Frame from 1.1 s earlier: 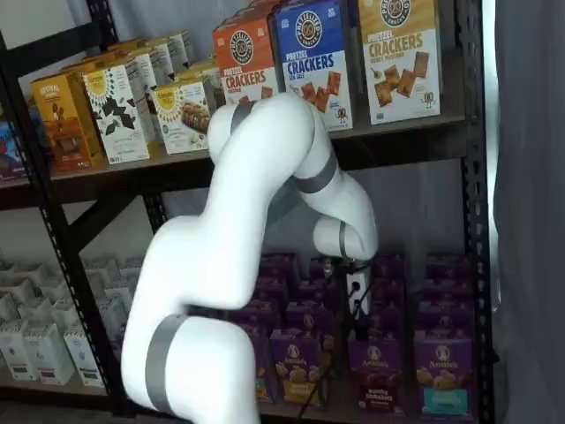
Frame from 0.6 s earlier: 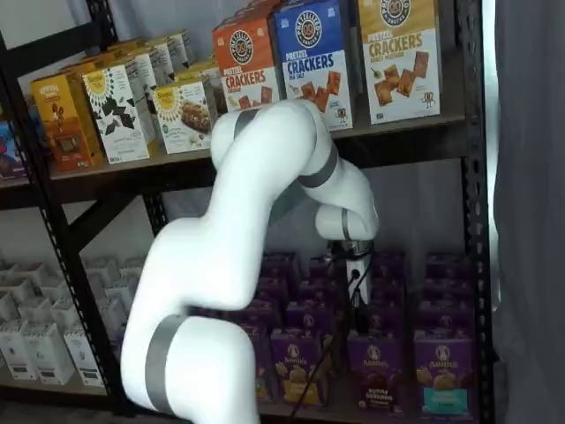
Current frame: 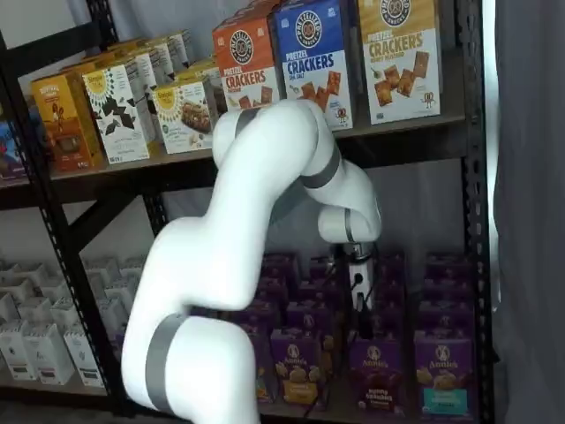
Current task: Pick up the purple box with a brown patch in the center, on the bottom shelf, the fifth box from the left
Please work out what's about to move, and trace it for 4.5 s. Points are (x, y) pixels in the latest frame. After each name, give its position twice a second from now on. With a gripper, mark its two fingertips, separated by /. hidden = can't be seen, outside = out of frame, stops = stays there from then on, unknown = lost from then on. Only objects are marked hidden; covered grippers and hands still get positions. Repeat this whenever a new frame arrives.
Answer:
purple box with brown patch: (376, 373) (376, 373) (376, 373) (376, 373) (376, 372) (377, 371) (376, 371) (376, 374) (365, 374) (354, 374)
gripper: (366, 332)/(369, 308) (366, 340)/(369, 315) (368, 350)/(371, 325) (370, 357)/(373, 331) (373, 358)/(375, 337) (374, 355)/(375, 340) (372, 355)/(374, 343) (372, 354)/(373, 345) (364, 355)/(366, 344) (351, 354)/(353, 343)

